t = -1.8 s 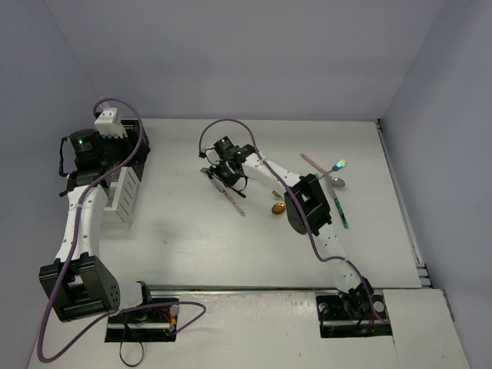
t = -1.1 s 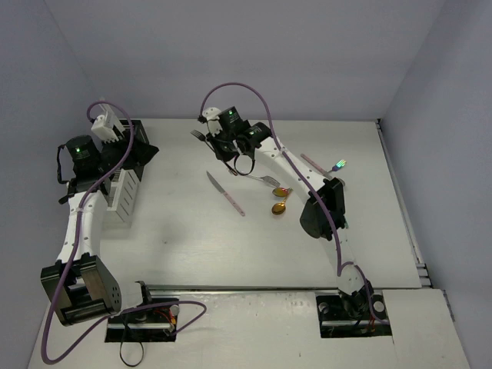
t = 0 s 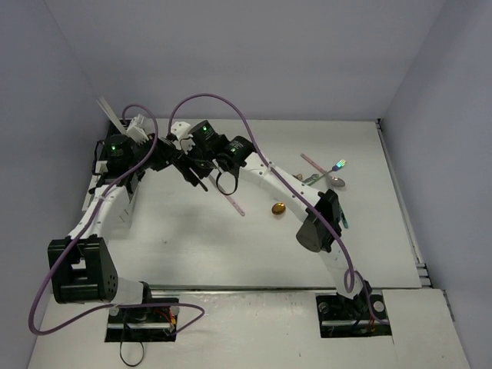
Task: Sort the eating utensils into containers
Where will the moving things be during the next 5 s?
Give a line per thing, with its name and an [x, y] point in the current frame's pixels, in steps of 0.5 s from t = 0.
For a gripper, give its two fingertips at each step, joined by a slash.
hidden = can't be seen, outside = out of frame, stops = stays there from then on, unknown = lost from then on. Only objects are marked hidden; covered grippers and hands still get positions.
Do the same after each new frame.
ornate silver fork: hidden [254, 177] [254, 177] [254, 177] [254, 177] [254, 177] [254, 177] [254, 178] [252, 186] [240, 192] [168, 150]
robot's left gripper: [182, 153]/[183, 152] [119, 127]/[121, 126] [94, 115]/[97, 114] [99, 127]/[110, 126] [121, 105]/[136, 111] [230, 143]/[232, 156] [255, 168]/[254, 179] [260, 177]/[260, 188] [256, 192]/[255, 196] [242, 194]/[242, 197] [202, 114]/[204, 116]
robot's right gripper: [186, 178]/[197, 165] [215, 171]/[233, 154] [238, 168]/[256, 153] [246, 166]/[265, 153] [279, 145]/[301, 135] [300, 146]/[323, 139] [303, 152]/[325, 145] [308, 153]/[330, 147] stops

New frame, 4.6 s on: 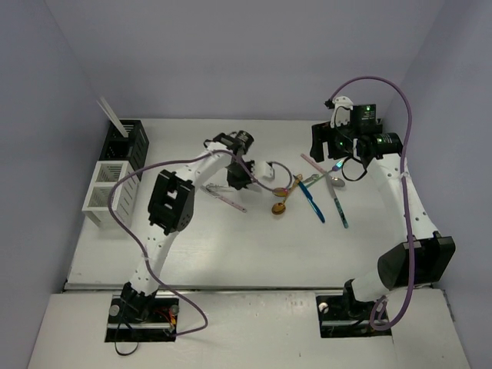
ornate silver fork: [233, 188] [145, 135] [96, 110] [106, 123] [117, 135] [124, 143] hidden [124, 143] stops
robot's left gripper: [239, 187]/[238, 190] [176, 99]/[179, 100] [92, 103]/[94, 103] [107, 115]/[109, 116] [119, 135]/[121, 136] [114, 129]/[124, 133] [128, 127]/[141, 136] [152, 165]/[163, 174] stops
robot's right gripper: [312, 153]/[333, 147] [311, 153]/[332, 148] [309, 155]/[329, 150] [308, 156]/[328, 151] [308, 157]/[327, 152] [311, 158]/[330, 154] [325, 170]/[339, 166] [328, 173]/[332, 172] [314, 169]/[318, 170] [313, 176]/[319, 178] [320, 176]/[325, 177]

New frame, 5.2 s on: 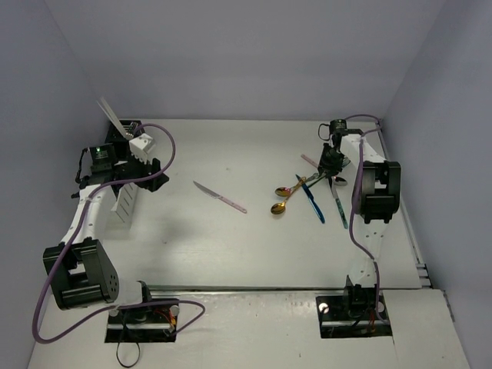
iridescent fork: [329, 173] [331, 174] [320, 175] [295, 173] [280, 174] [265, 170] [233, 161] [216, 158] [206, 159] [200, 163] [141, 142]
blue knife: [311, 199] [312, 198] [308, 199] [300, 204] [296, 208] stops
gold spoon with silver handle: [297, 185] [299, 184] [296, 185] [283, 188] [275, 189] stops
pink-handled spoon: [324, 170] [327, 169] [317, 168] [286, 165] [269, 164] [269, 164] [269, 164] [269, 164] hidden hidden [269, 164]
robot's left gripper: [154, 169]/[168, 177] [154, 169]/[168, 177] [154, 169]/[168, 177] [153, 170]/[167, 178] [153, 169]/[167, 177] [169, 170]/[180, 171] [181, 170]/[187, 156] [189, 162]/[194, 147] [199, 159]/[201, 147] [200, 151]/[200, 149] [139, 123]/[141, 122]
robot's right gripper: [321, 175]/[326, 177] [326, 176]/[330, 177] [321, 177]/[323, 177] [286, 179]/[288, 179] [278, 173]/[280, 173] [267, 170]/[269, 170] [234, 162]/[235, 162] [217, 161]/[219, 160] [206, 161]/[207, 160] [196, 170]/[209, 160] [259, 135]/[286, 127]

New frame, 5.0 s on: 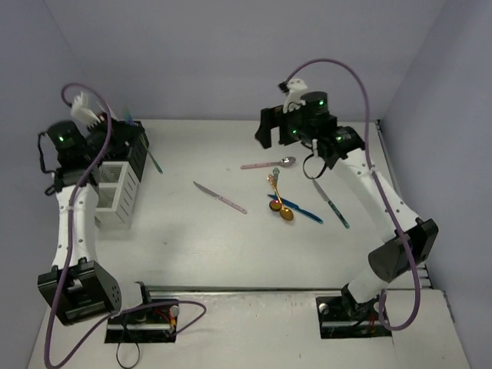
iridescent fork: [144, 144] [107, 119] [115, 128] [124, 137] [129, 140] [129, 140] [129, 140] [129, 140] hidden hidden hidden
pink-handled knife: [220, 197] [220, 197] [220, 197] [220, 197] [220, 197] [220, 197] [219, 190] [213, 158] [199, 147] [196, 157] [193, 158]
robot's left gripper: [144, 128]/[145, 127] [110, 109]/[112, 109] [119, 117]/[121, 117] [123, 122]/[129, 124] [116, 125]/[133, 129] [117, 137]/[138, 147] [126, 154]/[145, 159] [146, 160]/[159, 157] [182, 162]/[193, 157] [186, 153]/[196, 148] [189, 146]/[191, 145]
robot's right gripper: [253, 136]/[279, 127] [273, 155]/[299, 147] [279, 157]/[304, 150] [276, 162]/[296, 155] [241, 201]/[249, 193] [229, 207]/[236, 198] [230, 205]/[232, 203] [224, 164]/[226, 162] [209, 163]/[211, 160] [205, 169]/[207, 166] [205, 173]/[207, 171]

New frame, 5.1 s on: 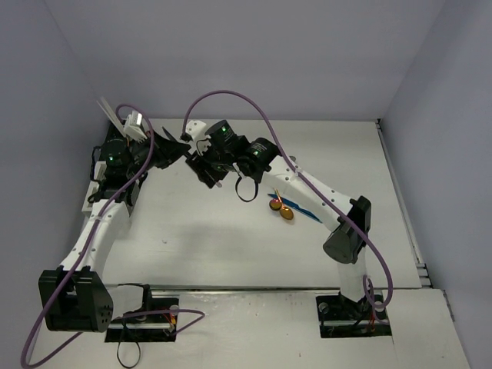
pink-handled knife: [192, 157] [131, 137] [95, 140] [99, 151] [105, 173] hidden hidden hidden hidden hidden hidden
green-handled knife: hidden hidden [331, 202] [331, 202] [331, 202] [331, 201] [331, 201] [319, 184] [303, 161] [266, 160] [227, 158]
robot's left gripper: [189, 145]/[190, 145] [123, 123]/[126, 123] [97, 137]/[100, 138] [101, 145]/[104, 145] [93, 148]/[114, 154] [87, 118]/[113, 125] [97, 122]/[124, 133] [100, 123]/[127, 134] [131, 130]/[152, 134] [196, 143]/[211, 144] [209, 146]/[219, 146]
robot's right gripper: [200, 179]/[211, 165] [224, 170]/[246, 150] [241, 174]/[263, 155] [248, 180]/[270, 162] [255, 179]/[277, 164] [309, 173]/[322, 168] [334, 203]/[344, 198] [334, 207]/[337, 206] [301, 164]/[304, 163] [231, 163]/[234, 160] [228, 168]/[230, 166]

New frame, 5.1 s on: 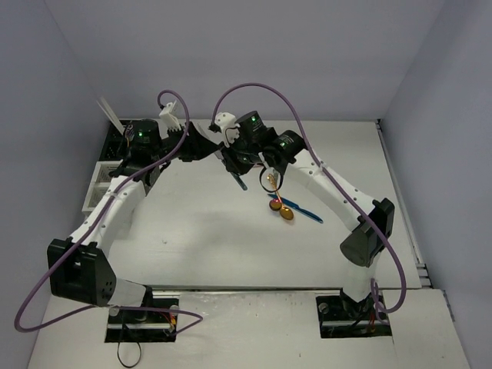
green-handled knife: [222, 158] [200, 154] [117, 145] [91, 151] [95, 155] [105, 168] [107, 171] stops
blue knife: [296, 208] [296, 208] [296, 208] [296, 208] [296, 208] [296, 208] [296, 208] [296, 208] [293, 204] [289, 199] [265, 165]
ornate gold spoon: [280, 199] [280, 199] [280, 199] [280, 199] [280, 199] [280, 199] [280, 199] [280, 199] [278, 205] [275, 213] [267, 232]
robot's left gripper: [210, 146]/[219, 145] [209, 145]/[210, 145] [105, 134]/[108, 134] [88, 139]/[90, 139] [89, 139]/[91, 139] [85, 142]/[100, 141] [95, 128]/[114, 134] [99, 136]/[118, 142] [100, 136]/[118, 142] [102, 140]/[120, 145] [111, 143]/[129, 144]
robot's right gripper: [227, 168]/[230, 166] [222, 175]/[238, 158] [264, 173]/[284, 158] [268, 179]/[288, 164] [271, 184]/[289, 169] [289, 197]/[299, 189] [299, 214]/[304, 207] [300, 213]/[302, 210] [305, 212]/[307, 210] [300, 204]/[301, 200] [273, 168]/[275, 165]

